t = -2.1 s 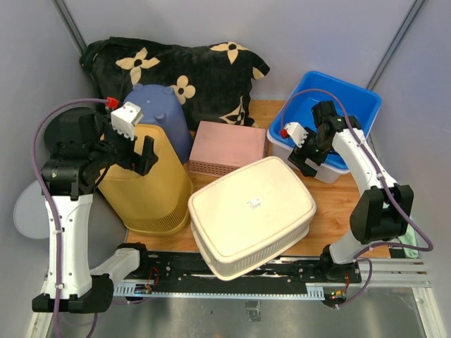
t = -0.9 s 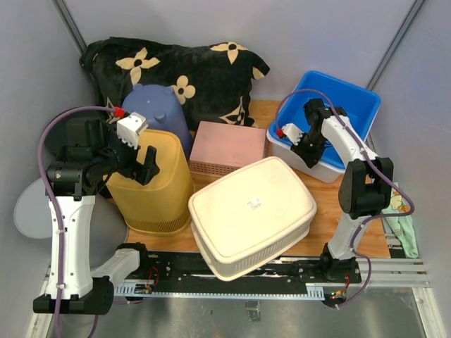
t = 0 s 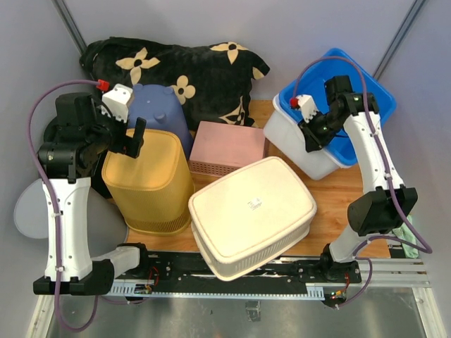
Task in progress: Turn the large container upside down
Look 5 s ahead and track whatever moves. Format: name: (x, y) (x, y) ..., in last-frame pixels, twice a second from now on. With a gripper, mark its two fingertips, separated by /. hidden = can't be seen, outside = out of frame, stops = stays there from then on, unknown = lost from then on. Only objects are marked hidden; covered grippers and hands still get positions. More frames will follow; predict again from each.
blue plastic tub: (333, 111) (361, 83) (332, 96) (339, 106) (347, 116) (353, 124) (309, 98) (240, 93) (225, 96) (245, 113) (268, 128)
white plastic tub: (323, 122) (341, 89) (304, 98) (313, 108) (324, 118) (333, 127) (296, 111) (231, 109) (211, 120) (232, 135) (255, 145)
robot's left gripper: (114, 129)/(143, 141) (107, 128)/(138, 138) (106, 126)/(137, 135) (103, 121)/(135, 127) (103, 121)/(135, 126) (108, 121)/(139, 127) (113, 125)/(143, 131) (107, 130)/(138, 135) (96, 131)/(129, 135) (79, 126)/(114, 128) (71, 129)/(106, 130)
robot's right gripper: (308, 149)/(311, 146) (323, 125)/(327, 122) (312, 144)/(314, 139) (307, 177)/(309, 173) (308, 157)/(310, 155) (303, 145)/(307, 143) (283, 140)/(286, 136) (265, 146)/(265, 140) (256, 169)/(254, 162) (285, 180)/(282, 173) (310, 202)/(308, 195)

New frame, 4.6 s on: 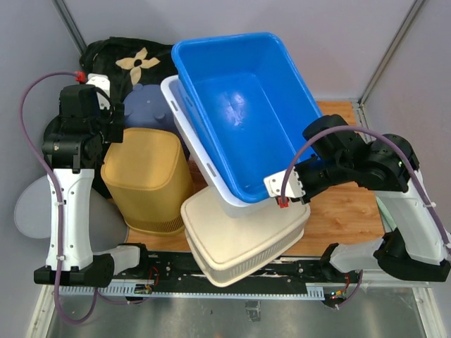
blue plastic tub: (252, 118) (273, 132) (277, 134) (279, 126) (298, 124) (320, 127) (339, 132) (345, 151) (351, 170) (356, 185) (355, 181)
white plastic tub: (240, 139) (261, 147) (265, 149) (267, 144) (289, 139) (312, 141) (333, 145) (340, 161) (347, 176) (353, 190) (350, 187)
cream plastic basket: (245, 223) (245, 223) (245, 223) (244, 223) (244, 223) (244, 223) (243, 223) (239, 229) (235, 234) (232, 239) (232, 239)
robot's left gripper: (76, 127)/(111, 129) (70, 129)/(106, 130) (70, 130)/(106, 131) (72, 130)/(107, 130) (77, 129)/(112, 130) (82, 133)/(117, 135) (84, 144)/(119, 147) (88, 145)/(122, 148) (93, 146)/(125, 149) (95, 145)/(127, 148) (96, 143)/(128, 146)
robot's right gripper: (292, 184)/(290, 177) (311, 208)/(309, 201) (306, 206)/(304, 199) (297, 200)/(295, 193) (322, 189)/(322, 183) (332, 176)/(334, 170) (335, 189)/(337, 182) (340, 207)/(342, 201) (357, 242)/(357, 235) (363, 252)/(366, 234) (358, 247)/(362, 229)

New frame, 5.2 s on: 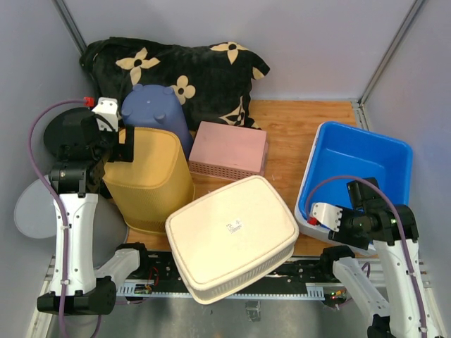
blue plastic tub: (355, 181) (355, 181) (356, 180) (357, 178) (356, 178) (354, 175) (356, 149) (352, 102) (322, 77) (322, 75) (307, 91)
robot's left gripper: (96, 143)/(128, 146) (96, 142)/(128, 145) (96, 142)/(128, 145) (96, 141)/(128, 144) (96, 141)/(128, 144) (96, 141)/(128, 143) (98, 138)/(130, 140) (100, 137)/(132, 139) (99, 138)/(130, 138) (92, 137)/(124, 137) (89, 138)/(121, 136)
robot's right gripper: (355, 240)/(357, 226) (347, 234)/(348, 224) (346, 229)/(346, 225) (346, 228)/(347, 224) (344, 232)/(345, 225) (342, 229)/(342, 225) (341, 197)/(344, 192) (318, 147)/(322, 143) (318, 70)/(319, 70) (324, 60)/(323, 61) (322, 72)/(320, 74)

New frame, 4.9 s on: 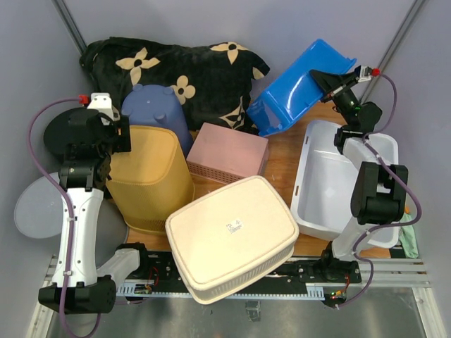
blue plastic tub: (301, 89) (324, 99) (323, 98) (310, 101) (301, 115) stops
robot's left gripper: (89, 137)/(121, 136) (90, 137)/(122, 135) (91, 135)/(122, 134) (92, 134)/(124, 133) (95, 134)/(126, 132) (102, 130)/(132, 130) (191, 113)/(212, 133) (259, 112)/(272, 136) (278, 140)/(287, 163) (274, 140)/(285, 164) (284, 128)/(296, 152)
robot's right gripper: (312, 69)/(310, 71) (350, 84)/(347, 87) (357, 90)/(351, 98) (345, 103)/(354, 110) (354, 129)/(372, 129) (358, 146)/(379, 137) (351, 174)/(369, 162) (348, 236)/(364, 216) (320, 244)/(327, 226) (322, 238)/(325, 228) (323, 230)/(324, 228)

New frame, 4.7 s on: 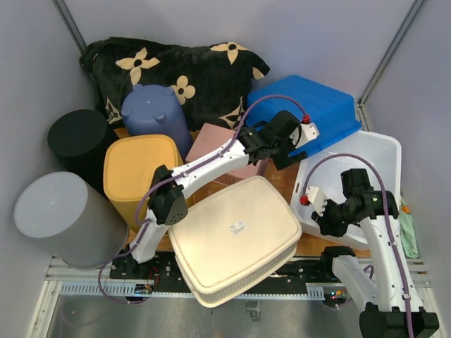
blue plastic tub: (302, 116) (302, 116) (303, 117) (304, 117) (304, 117) (304, 117) (300, 115) (293, 112) stops
white plastic tub: (347, 187) (354, 188) (361, 190) stops
robot's left gripper: (275, 139)/(286, 162) (292, 127)/(305, 151) (292, 125)/(305, 148) (286, 124)/(300, 146) (287, 126)/(303, 147) (275, 126)/(292, 146) (256, 140)/(270, 160) (212, 121)/(232, 142) (174, 123)/(197, 141) (170, 126)/(193, 143) (167, 128)/(190, 145)
robot's right gripper: (324, 232)/(325, 229) (327, 234)/(328, 231) (340, 240)/(341, 237) (361, 254)/(368, 242) (379, 249)/(390, 229) (362, 177)/(379, 163) (336, 145)/(352, 137) (328, 129)/(343, 122) (347, 113)/(363, 104) (352, 109)/(369, 104) (362, 108)/(380, 106)

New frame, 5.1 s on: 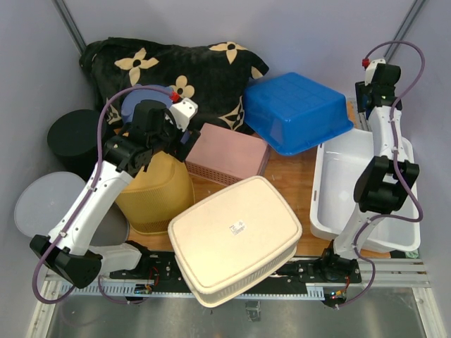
blue plastic tub: (295, 113) (295, 113) (295, 113) (295, 113) (295, 113) (295, 113) (305, 111) (328, 107) (342, 103) stops
robot's left gripper: (167, 128)/(190, 146) (167, 129)/(190, 146) (166, 129)/(189, 146) (170, 128)/(193, 145) (144, 116)/(171, 128) (131, 121)/(160, 130) stops
robot's right gripper: (367, 105)/(385, 103) (367, 126)/(384, 124) (370, 139)/(387, 137) (362, 192)/(377, 190) (344, 152)/(360, 143) (277, 159)/(284, 146) (270, 158)/(276, 148) (328, 122)/(342, 113) (337, 122)/(350, 113) (333, 183)/(345, 171) (316, 166)/(325, 160)

